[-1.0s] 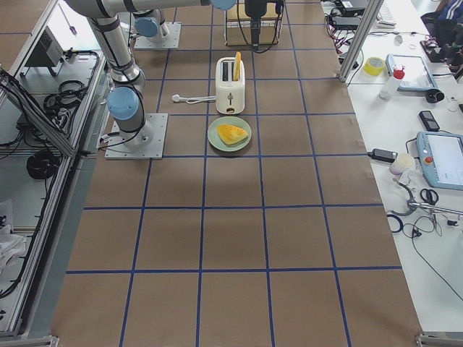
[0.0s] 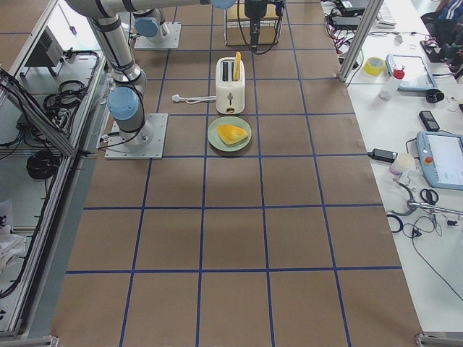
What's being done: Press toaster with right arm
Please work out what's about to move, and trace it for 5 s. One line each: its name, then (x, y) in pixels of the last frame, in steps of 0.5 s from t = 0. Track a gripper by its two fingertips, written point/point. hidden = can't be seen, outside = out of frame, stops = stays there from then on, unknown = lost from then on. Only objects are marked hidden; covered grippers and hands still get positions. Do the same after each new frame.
black robot gripper: (254, 51)/(254, 50) (247, 59)/(247, 58) (242, 80)/(240, 80) (237, 93)/(235, 93) (233, 99)/(232, 99) (233, 99)/(231, 99) (232, 100)/(231, 100) (232, 104)/(230, 104) (232, 107)/(230, 107) (233, 108)/(232, 108) (235, 103)/(234, 103)

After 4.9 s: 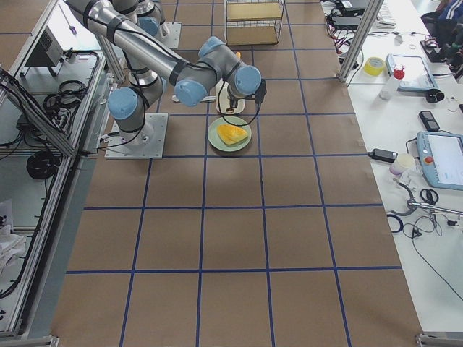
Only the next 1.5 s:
black robot gripper: (234, 108)/(233, 108) (238, 83)/(238, 83) (242, 59)/(242, 58) (245, 46)/(245, 45)

